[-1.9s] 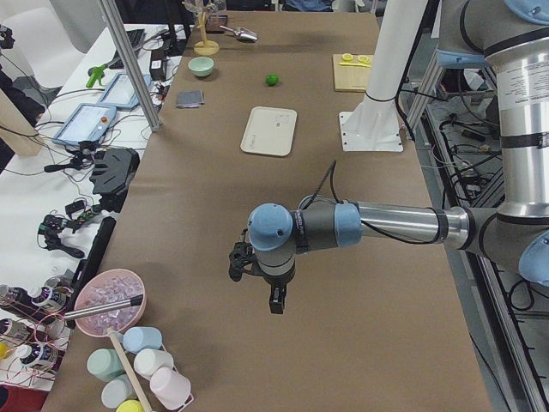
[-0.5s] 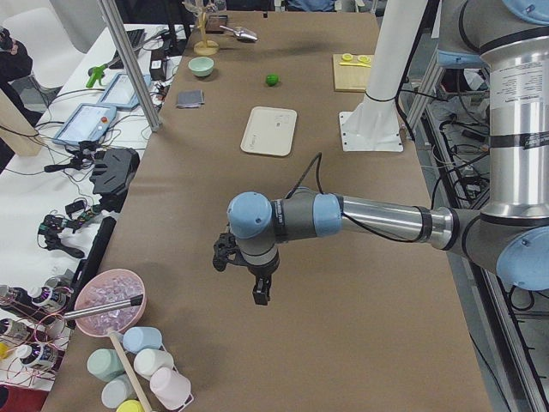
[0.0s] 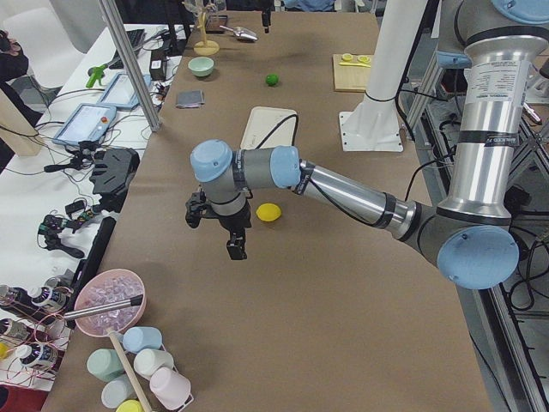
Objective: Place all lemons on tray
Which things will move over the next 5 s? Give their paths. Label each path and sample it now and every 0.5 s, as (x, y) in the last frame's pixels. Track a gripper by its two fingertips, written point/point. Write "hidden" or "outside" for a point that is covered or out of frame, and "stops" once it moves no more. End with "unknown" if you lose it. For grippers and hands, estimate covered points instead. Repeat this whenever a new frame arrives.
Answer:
yellow lemon: (269, 212) (269, 212) (269, 212) (269, 212) (269, 212) (269, 212) (269, 212) (269, 212) (268, 210) (267, 204) (262, 186)
green lime: (272, 80) (272, 80) (272, 80) (272, 80) (271, 79) (270, 79) (269, 81) (269, 91) (269, 101) (270, 109) (271, 114)
left gripper: (238, 259)/(242, 245) (246, 238)/(248, 225) (253, 216)/(255, 205) (261, 195)/(262, 185) (264, 205)/(264, 194) (266, 215)/(267, 204) (268, 219)/(269, 209) (269, 218)/(270, 209) (269, 215)/(269, 207) (266, 210)/(267, 201) (261, 192)/(262, 184)
right gripper: (267, 33)/(267, 28) (267, 48)/(268, 43) (268, 63)/(268, 58) (269, 79)/(269, 73) (270, 80)/(270, 75) (271, 81)/(271, 76) (270, 84)/(270, 80) (270, 94)/(270, 90) (270, 103)/(270, 98) (270, 109)/(270, 103) (268, 102)/(269, 96)

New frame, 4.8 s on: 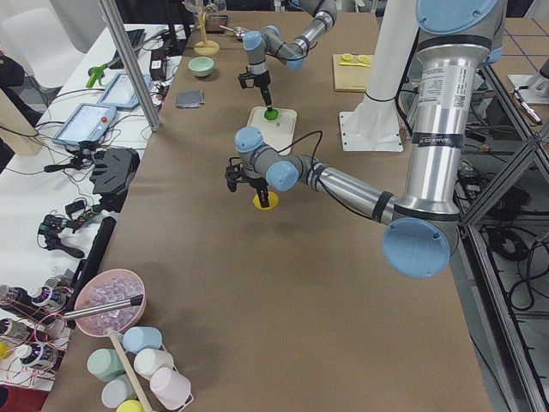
yellow lemon: (266, 201) (257, 166) (248, 134) (250, 129) (253, 126) (261, 128) (267, 131) stops
left gripper: (265, 207)/(266, 198) (256, 171)/(257, 164) (248, 139)/(250, 132) (251, 133)/(252, 127) (254, 129)/(255, 123) (261, 132)/(262, 126) (267, 135)/(268, 129) (264, 136)/(265, 129) (258, 145)/(259, 137) (252, 177)/(253, 167) (252, 219)/(254, 208)
right gripper: (270, 112)/(270, 106) (266, 88)/(266, 82) (262, 64)/(263, 59) (265, 45)/(265, 40) (268, 27)/(268, 22) (270, 16)/(270, 13) outside outside outside outside outside

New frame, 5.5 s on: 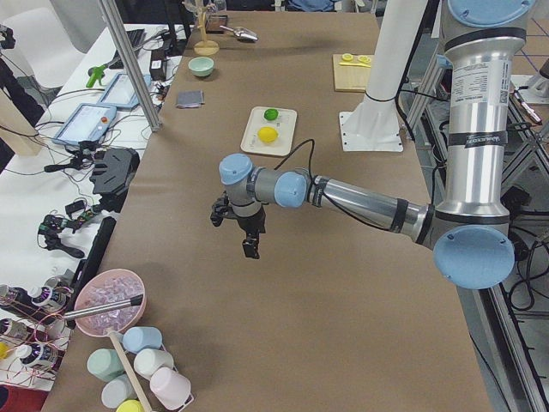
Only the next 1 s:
left gripper: (252, 258)/(255, 245) (269, 290)/(271, 275) (286, 321)/(288, 304)

